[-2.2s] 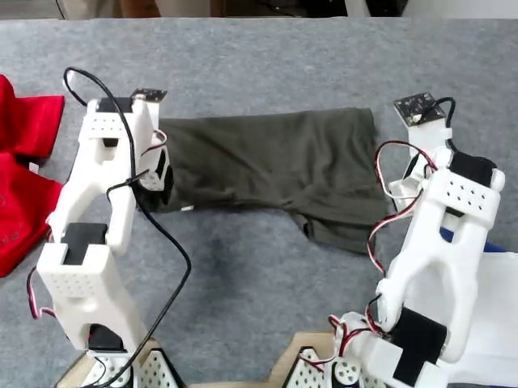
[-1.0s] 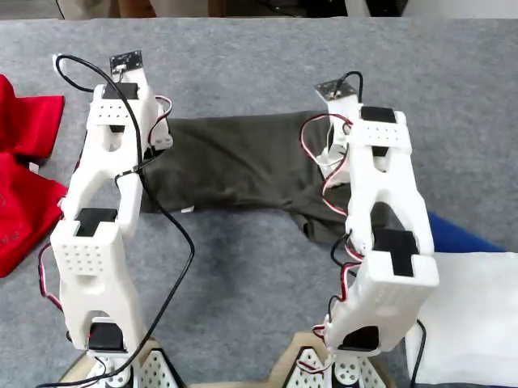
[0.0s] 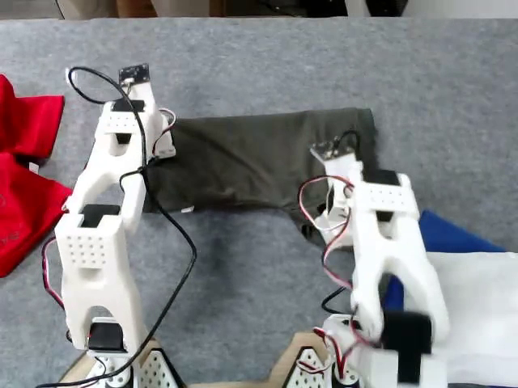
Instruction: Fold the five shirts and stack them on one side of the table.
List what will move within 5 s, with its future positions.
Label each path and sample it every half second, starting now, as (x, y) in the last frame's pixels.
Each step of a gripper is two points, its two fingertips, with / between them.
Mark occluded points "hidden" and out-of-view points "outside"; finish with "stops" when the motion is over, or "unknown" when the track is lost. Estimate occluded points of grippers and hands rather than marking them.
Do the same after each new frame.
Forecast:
olive green T-shirt: (261, 169) (261, 169) (261, 170) (260, 172) (260, 174) (260, 174) (259, 169) (259, 162) (258, 159) stops
left gripper: (154, 158)/(145, 160) (154, 157)/(145, 159) (154, 157)/(145, 158) (154, 157)/(145, 158) (154, 157)/(145, 158) (153, 157)/(144, 158) (151, 157)/(142, 158) (150, 156)/(141, 158) (149, 155)/(140, 157) (151, 163)/(142, 165) (150, 186)/(141, 186)
right gripper: (335, 244)/(355, 238) (337, 229)/(351, 225) (338, 214)/(346, 211) (336, 235)/(344, 232) (333, 255)/(342, 252) (339, 219)/(347, 216) (345, 156)/(354, 154) (341, 137)/(349, 135) (340, 133)/(349, 130) stops

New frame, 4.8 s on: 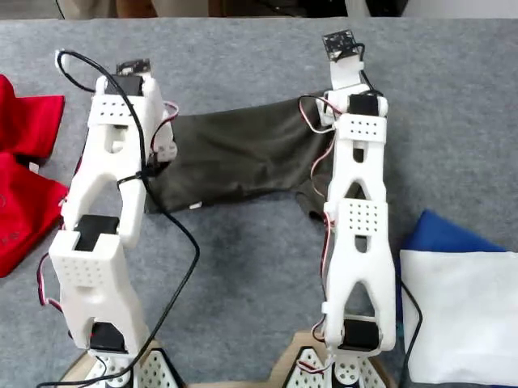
left gripper: (155, 175)/(146, 176) (141, 201)/(132, 200) (146, 172)/(137, 173) (151, 143)/(142, 145) (143, 141)/(134, 145) (139, 140)/(131, 144) (106, 136)/(97, 141) (87, 132)/(79, 137) (81, 133)/(74, 139) (78, 135)/(71, 141) (78, 135)/(71, 141)
right gripper: (338, 129)/(346, 127) (341, 129)/(349, 126) (352, 126)/(360, 124) (363, 123)/(371, 122) (365, 140)/(373, 139) (375, 141)/(383, 141) (408, 132)/(416, 129) (400, 175)/(408, 166) (375, 208)/(380, 191) (348, 234)/(350, 209) (349, 217)/(351, 198)

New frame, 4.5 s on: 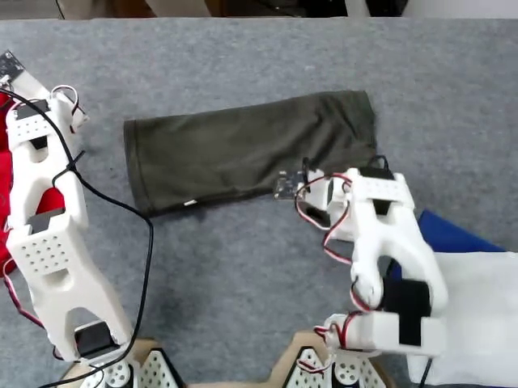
right gripper: (348, 234)/(350, 209) (349, 217)/(351, 198) (351, 199)/(352, 187) (352, 171)/(354, 163) (343, 134)/(344, 126) (328, 123)/(329, 116) (325, 119)/(327, 105) (368, 121)/(370, 104) (385, 125)/(392, 109) (364, 181)/(370, 162) (342, 196)/(344, 173)

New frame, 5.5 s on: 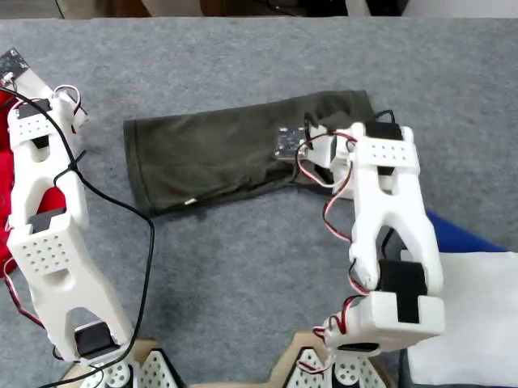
right gripper: (343, 193)/(345, 169) (333, 187)/(344, 168) (326, 178)/(343, 163) (327, 175)/(344, 161) (328, 171)/(345, 158) (329, 168)/(346, 156) (342, 165)/(353, 156) (356, 162)/(363, 156) (373, 153)/(380, 147) (374, 135)/(382, 129) (358, 134)/(367, 124)

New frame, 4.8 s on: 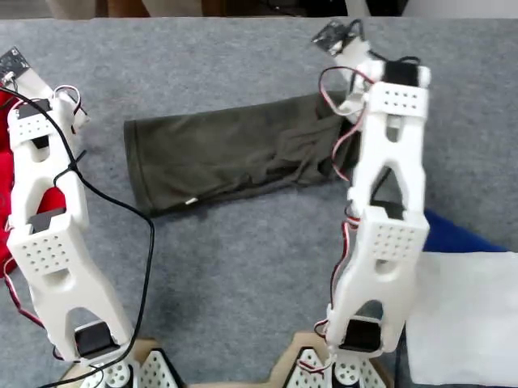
left gripper: (79, 135)/(72, 141) (79, 135)/(72, 141) (79, 135)/(73, 141) (81, 135)/(74, 141) (107, 132)/(100, 137) (243, 133)/(234, 136) (281, 154)/(272, 157) (282, 157)/(273, 160) (210, 126)/(202, 131) (192, 119)/(184, 126) (127, 106)/(121, 113)
right gripper: (359, 133)/(368, 124) (356, 136)/(366, 124) (355, 134)/(364, 121) (353, 120)/(359, 113) (345, 123)/(351, 116) (345, 128)/(352, 122) (358, 129)/(365, 123) (357, 129)/(364, 124) (338, 133)/(352, 124) (337, 129)/(351, 119) (333, 170)/(347, 159)

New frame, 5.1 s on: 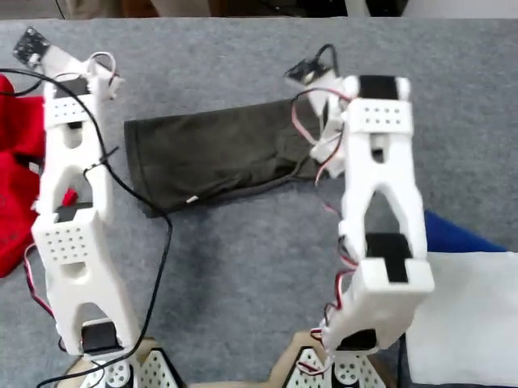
left gripper: (112, 103)/(106, 111) (81, 122)/(76, 130) stops
right gripper: (333, 181)/(346, 170) (311, 195)/(328, 184) (298, 178)/(317, 168) (312, 170)/(331, 162) (308, 176)/(327, 167) (306, 180)/(324, 170) (310, 180)/(324, 173) (309, 172)/(317, 168) (295, 154)/(303, 149) (282, 139)/(290, 134) (278, 137)/(286, 132)

